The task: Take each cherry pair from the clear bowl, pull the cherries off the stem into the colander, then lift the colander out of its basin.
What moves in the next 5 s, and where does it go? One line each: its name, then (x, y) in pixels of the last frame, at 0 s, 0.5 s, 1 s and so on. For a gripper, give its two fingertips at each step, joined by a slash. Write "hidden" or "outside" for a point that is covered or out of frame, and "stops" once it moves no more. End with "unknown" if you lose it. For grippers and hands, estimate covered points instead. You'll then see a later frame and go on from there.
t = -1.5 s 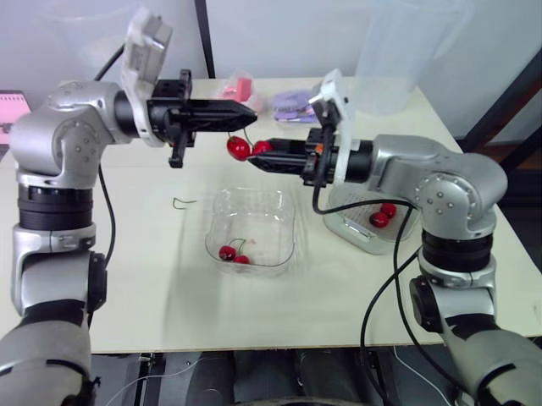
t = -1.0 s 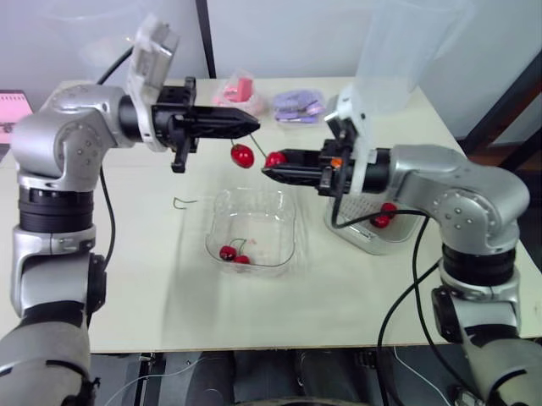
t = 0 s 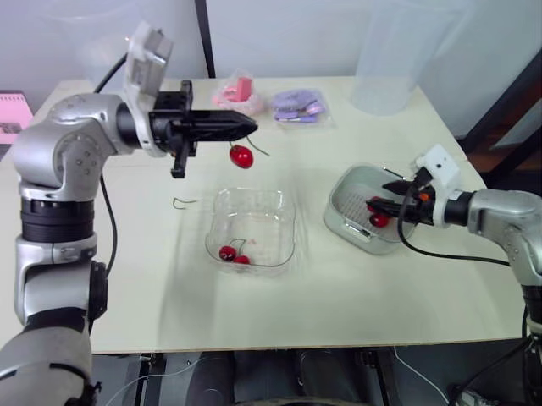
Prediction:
red cherry: (374, 205) (363, 199) (352, 192) (350, 191) (351, 191) hidden (353, 190) (355, 190) (359, 191) hidden hidden
red cherry: (241, 156) (243, 158) (245, 160) (246, 159) (246, 161) (279, 187) (377, 186) (353, 210) (343, 211) stops
green forked cherry stem: (246, 139) (248, 140) (250, 142) (251, 142) (251, 142) (255, 141) (256, 147) (249, 156) (176, 175) (165, 198) (156, 216)
red cherry: (379, 220) (384, 224) (390, 228) (392, 229) (392, 229) (392, 229) (392, 229) (390, 228) (387, 222) (384, 217) (382, 213)
red cherry: (388, 210) (385, 212) (382, 214) (382, 215) (382, 215) (382, 215) (382, 215) (390, 214) (402, 217) stops
left gripper: (257, 125)/(257, 128) (260, 127)/(260, 129) (262, 128)/(262, 131) (263, 129)/(263, 131) (263, 129)/(263, 131) (263, 125)/(263, 128) (263, 132)/(263, 134) (257, 143)/(257, 145) (179, 162)/(179, 164) (167, 186)/(167, 189) (155, 201)/(157, 208)
right gripper: (382, 186)/(365, 201) (323, 170)/(305, 194) (264, 154)/(245, 187) (247, 149)/(227, 180) (244, 153)/(231, 172) (277, 180)/(266, 194) (377, 181)/(363, 192) (382, 177)/(360, 201) (309, 156)/(304, 209) (297, 161)/(294, 214) (293, 167)/(291, 219)

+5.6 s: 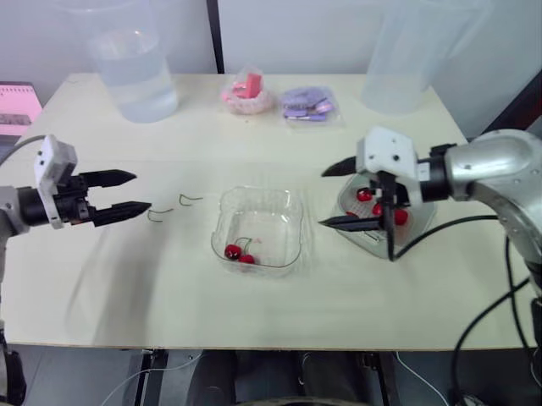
red cherry: (245, 261) (245, 261) (245, 261) (245, 261) (245, 261) (246, 262) (244, 254) (250, 224) (257, 195) (257, 174) (251, 173)
red cherry: (231, 251) (231, 251) (231, 251) (231, 251) (231, 251) (230, 257) (231, 249) (236, 218) (240, 187) (239, 166) (231, 165)
green forked cherry stem: (242, 244) (242, 244) (242, 244) (242, 244) (242, 244) hidden hidden (251, 184) (250, 172) (248, 149) (239, 147)
red cherry: (400, 217) (393, 213) hidden hidden (390, 209) (390, 209) (390, 209) (389, 209) (388, 209) (388, 209) hidden
left gripper: (136, 176)/(152, 205) (145, 184)/(148, 231) (155, 179)/(160, 227) (165, 174)/(171, 223) (168, 169)/(177, 217) (167, 167)/(178, 214) (164, 164)/(178, 211) (177, 146)/(191, 193) (203, 124)/(214, 167) (230, 109)/(238, 145) (248, 117)/(254, 144)
right gripper: (321, 175)/(318, 222) (379, 182)/(379, 231) (320, 205)/(324, 241) (261, 227)/(270, 250) (242, 245)/(256, 264) (239, 252)/(253, 266) (239, 247)/(250, 257) (247, 217)/(256, 228) (252, 187)/(260, 198) (251, 167)/(256, 175) (244, 165)/(248, 173)

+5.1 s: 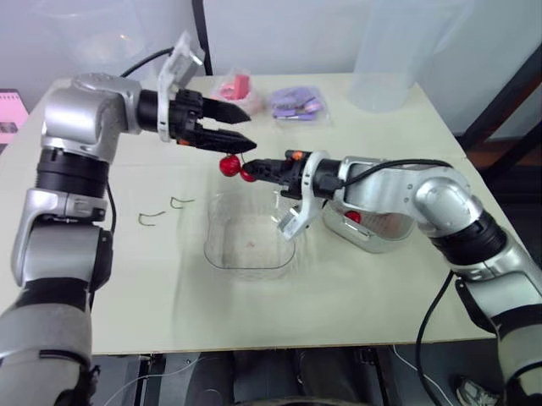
red cherry: (249, 173) (250, 176) (252, 174) (260, 167) (260, 165) (260, 167) (260, 168) (260, 169) (257, 166) (260, 157) (265, 148)
red cherry: (229, 166) (230, 169) (232, 169) (240, 164) (240, 161) (238, 161) (238, 163) (237, 163) (236, 161) (238, 151) (241, 142)
green forked cherry stem: (237, 148) (237, 150) (239, 149) (245, 144) (245, 142) (244, 143) (243, 145) (243, 145) (241, 143) (242, 133) (244, 123)
left gripper: (251, 119)/(257, 145) (250, 123)/(256, 150) (251, 128)/(256, 155) (253, 123)/(260, 146) (258, 129)/(261, 136) (259, 134)/(259, 136) (259, 137)/(259, 139) (258, 137)/(258, 139) (258, 135)/(258, 138) (260, 121)/(260, 124) (262, 108)/(262, 112)
right gripper: (242, 166)/(246, 173) (242, 169)/(247, 176) (244, 167)/(249, 174) (252, 161)/(257, 168) (252, 159)/(257, 166) (252, 161)/(257, 167) (253, 162)/(257, 169) (252, 162)/(255, 169) (261, 162)/(264, 166) (286, 156)/(282, 174) (301, 146)/(289, 177)

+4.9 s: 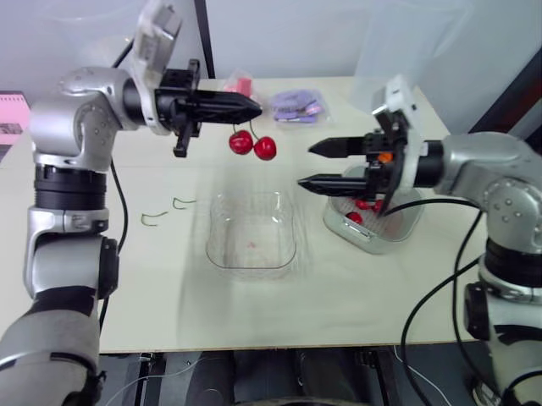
red cherry: (353, 217) (353, 217) (353, 217) (353, 217) (353, 217) (353, 217) (349, 215) (347, 213) (345, 212) stops
red cherry: (265, 148) (267, 148) (268, 150) (279, 157) (330, 183) (383, 200) (364, 227) stops
red cherry: (240, 142) (243, 142) (243, 143) (243, 142) (242, 141) (244, 149) (247, 150) (250, 151) (249, 151) (270, 160) (324, 179)
green forked cherry stem: (244, 123) (246, 123) (246, 124) (247, 124) (249, 124) (251, 132) (254, 133) (257, 134) (257, 134) (257, 137) (258, 143)
left gripper: (262, 108)/(262, 112) (263, 109)/(263, 113) (264, 109)/(264, 113) (264, 108)/(264, 112) (263, 107)/(263, 110) (265, 116)/(265, 120) (268, 118)/(268, 121) (271, 118)/(271, 121) (271, 118)/(271, 122) (270, 121)/(270, 125) (269, 126)/(269, 130)
right gripper: (308, 150)/(297, 182) (274, 132)/(257, 159) (267, 139)/(252, 161) (277, 149)/(264, 165) (329, 176)/(317, 189) (387, 184)/(372, 200) (344, 166)/(326, 195) (269, 143)/(253, 175) (245, 142)/(230, 168) (263, 153)/(252, 167) (321, 172)/(309, 186)

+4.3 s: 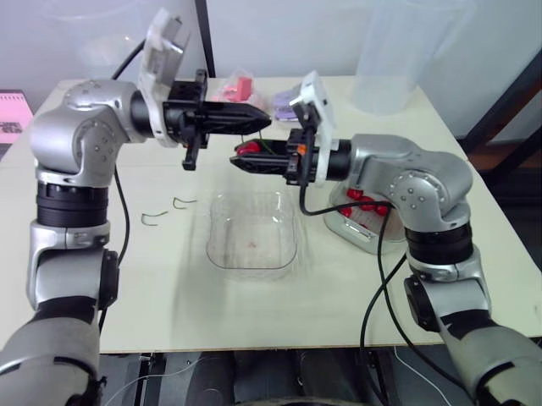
red cherry: (248, 152) (302, 171) (357, 190) (374, 198) (374, 196) (374, 195) (374, 195) (374, 194) (374, 194) hidden hidden
green forked cherry stem: (257, 135) (257, 141) (258, 146) (257, 152) (203, 163) (169, 205) (168, 228) (165, 228) stops
left gripper: (271, 119)/(271, 123) (270, 124)/(270, 128) (268, 129)/(268, 132) (266, 135)/(266, 138) (206, 145)/(206, 148) (169, 189)/(169, 192) (134, 203)/(147, 208) (126, 186)/(142, 205) (153, 170)/(160, 212) (189, 164)/(185, 224) (203, 166)/(199, 228)
right gripper: (240, 145)/(229, 160) (298, 164)/(286, 178) (355, 184)/(343, 197) (376, 182)/(360, 204) (344, 156)/(331, 199) (317, 145)/(310, 198) (317, 154)/(310, 204) (336, 168)/(328, 213) (363, 183)/(353, 224) (361, 200)/(351, 238) (354, 208)/(345, 242)

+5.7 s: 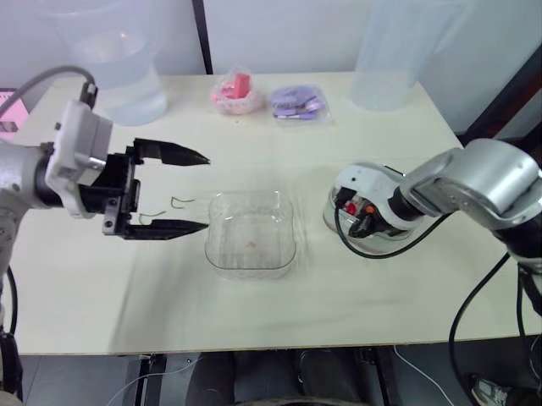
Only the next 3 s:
red cherry: (348, 208) (359, 194) hidden hidden hidden hidden (279, 173)
pale green colander: (373, 206) (384, 191) (393, 170) (366, 154) (315, 137) (295, 151) (295, 158)
left gripper: (210, 162)/(209, 225) (213, 158)/(213, 222) (216, 159)/(216, 221) (210, 158)/(214, 218) (189, 170)/(202, 223) (171, 191)/(185, 241) (165, 177)/(180, 228)
right gripper: (357, 222)/(350, 234) (369, 209)/(362, 222) (379, 193)/(373, 206) (358, 180)/(353, 192) (314, 164)/(310, 174) (294, 171)/(291, 185) (317, 130)/(313, 161)

